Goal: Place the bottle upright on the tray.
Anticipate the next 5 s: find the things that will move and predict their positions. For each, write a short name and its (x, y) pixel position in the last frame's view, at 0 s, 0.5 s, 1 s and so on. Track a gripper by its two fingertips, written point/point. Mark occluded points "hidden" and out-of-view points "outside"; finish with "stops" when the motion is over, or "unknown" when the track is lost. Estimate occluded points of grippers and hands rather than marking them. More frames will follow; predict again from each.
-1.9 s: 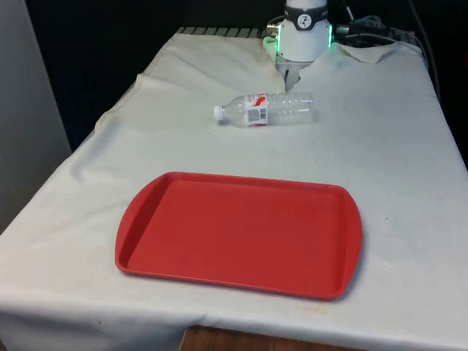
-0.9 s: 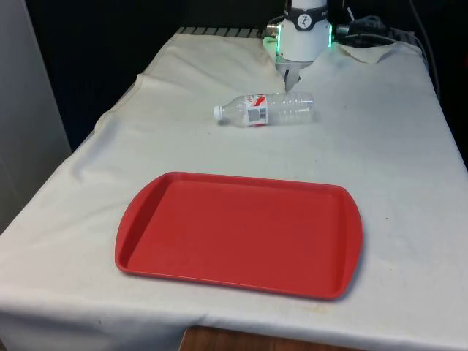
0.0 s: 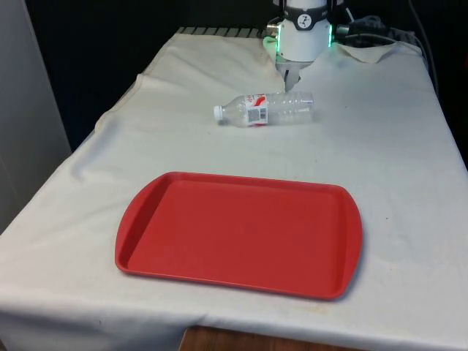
black two-finger gripper: (282, 17)/(333, 15) (268, 22)/(319, 22) (257, 28)/(306, 27) (253, 34)/(300, 34) (249, 40)/(295, 40) (248, 47)/(292, 50) (249, 56)/(291, 61) (250, 63)/(289, 70) (251, 68)/(287, 77) (252, 69)/(286, 80) (253, 70)/(285, 83)

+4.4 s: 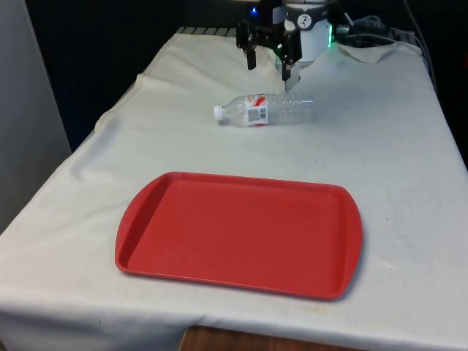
black two-finger gripper: (252, 69)/(286, 80) (253, 70)/(285, 82) (254, 72)/(284, 85) (255, 74)/(282, 88) (255, 75)/(279, 90) (252, 74)/(272, 90) (247, 73)/(264, 90) (245, 74)/(261, 91) (246, 78)/(261, 94) stops

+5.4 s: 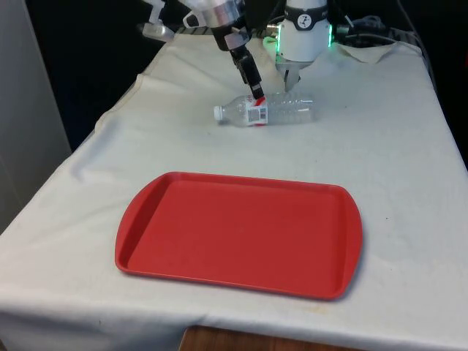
black two-finger gripper: (248, 82)/(260, 98) (247, 84)/(257, 100) (247, 86)/(255, 102) (248, 87)/(254, 104) (250, 89)/(255, 107) (252, 91)/(257, 109) (254, 93)/(259, 112) (255, 96)/(260, 115) (254, 99)/(260, 118) (255, 102)/(260, 120) (257, 102)/(260, 113)

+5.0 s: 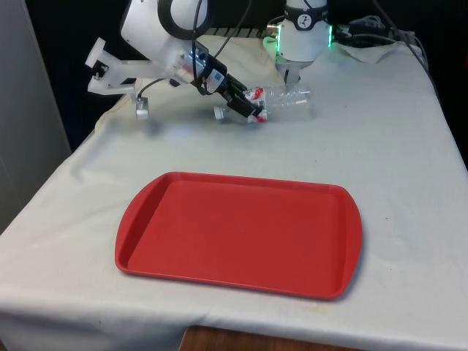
clear plastic bottle: (266, 104) (265, 101) (263, 93) (262, 89) (262, 86) (261, 82) (259, 78) (258, 74) (257, 71) stops
black two-finger gripper: (257, 102)/(260, 113) (255, 99)/(258, 110) (253, 91)/(256, 102) (252, 88)/(254, 99) (250, 85)/(253, 95) (248, 81)/(251, 91) (247, 77)/(249, 87) (245, 73)/(247, 82) (244, 69)/(245, 79) (241, 67)/(243, 77) (240, 69)/(241, 78)

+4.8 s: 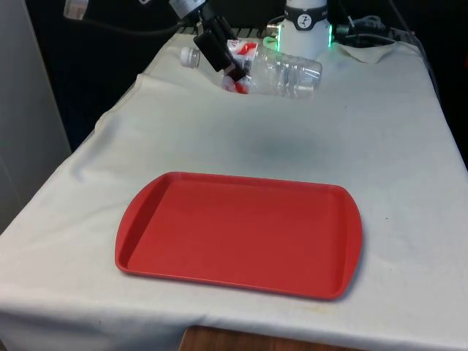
clear plastic bottle: (254, 69) (254, 72) (252, 77) (248, 83) (241, 87) (233, 89) (225, 90) (218, 91) (211, 93) (200, 92) (196, 97)
black two-finger gripper: (240, 68)/(241, 78) (241, 69)/(241, 79) (239, 73)/(239, 83) (235, 78)/(233, 89) (229, 80)/(227, 91) (222, 82)/(219, 94) (215, 82)/(212, 94) (209, 82)/(205, 94) (202, 83)/(197, 94) (193, 81)/(187, 93) (189, 86)/(183, 97)

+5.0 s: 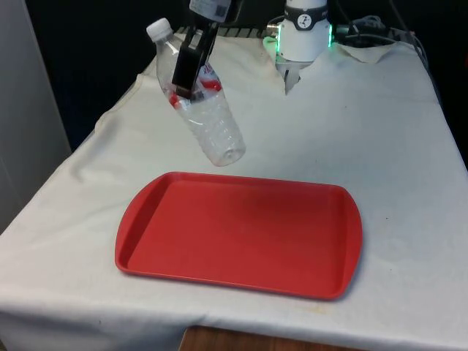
clear plastic bottle: (196, 97) (195, 102) (193, 109) (193, 118) (197, 130) (202, 140) (206, 150) (206, 156) (205, 160) (207, 164) (210, 170)
black two-finger gripper: (189, 86)/(183, 97) (187, 91)/(181, 103) (185, 97)/(178, 109) (187, 105)/(181, 118) (191, 116)/(184, 130) (196, 126)/(190, 140) (201, 135)/(195, 149) (202, 141)/(197, 156) (201, 144)/(196, 159) (203, 148)/(197, 163) (205, 154)/(200, 169)

